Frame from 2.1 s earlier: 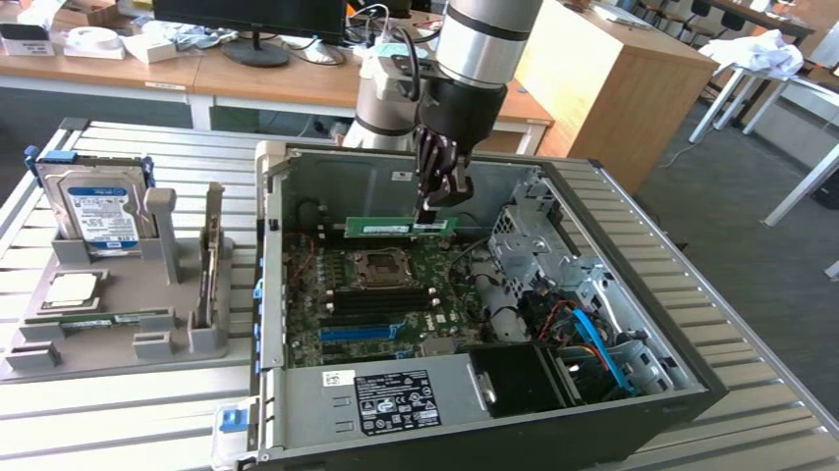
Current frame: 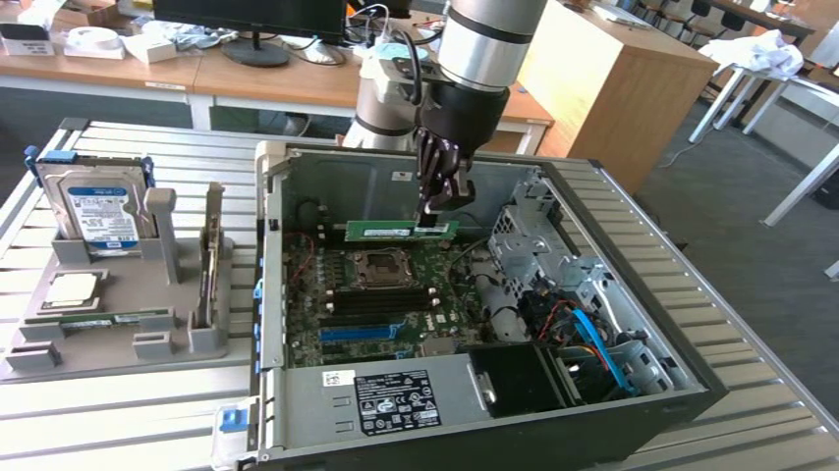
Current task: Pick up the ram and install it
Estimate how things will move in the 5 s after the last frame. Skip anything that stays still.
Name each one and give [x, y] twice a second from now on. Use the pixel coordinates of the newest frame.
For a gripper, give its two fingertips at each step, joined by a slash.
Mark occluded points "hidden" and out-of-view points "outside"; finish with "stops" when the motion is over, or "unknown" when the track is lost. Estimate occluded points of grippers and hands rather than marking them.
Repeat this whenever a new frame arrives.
green RAM stick: [402, 232] [402, 232] [401, 235] [399, 239] [399, 243] [397, 249] [396, 254] [395, 257] stops
gripper: [424, 224]/[425, 225] [424, 224]/[425, 225] [423, 227]/[424, 227] [422, 232]/[422, 233] [420, 238]/[420, 239] [418, 243]/[419, 244] [417, 248]/[417, 249] stops

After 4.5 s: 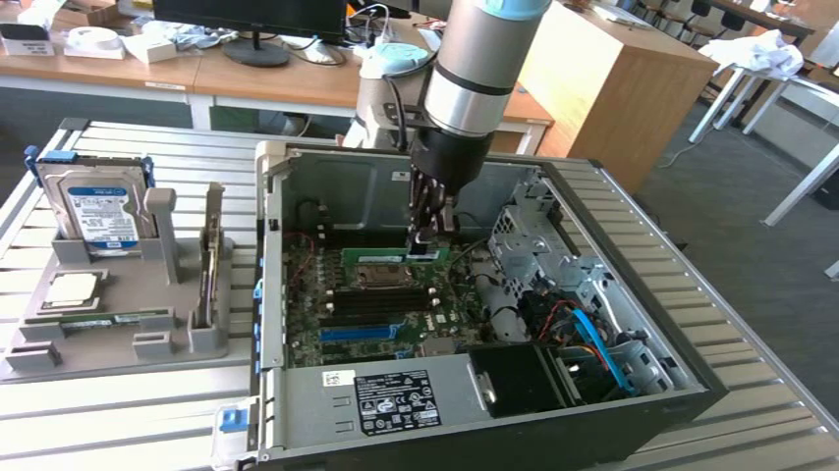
green RAM stick: [395, 258] [394, 261] [393, 263] [393, 266] [392, 269] [392, 271] [391, 273] [390, 275] stops
gripper: [416, 252]/[416, 253] [416, 252]/[416, 253] [414, 256]/[415, 257] [414, 260]/[414, 261] [412, 264]/[413, 265] [411, 267]/[412, 268] [410, 270]/[411, 271] stops

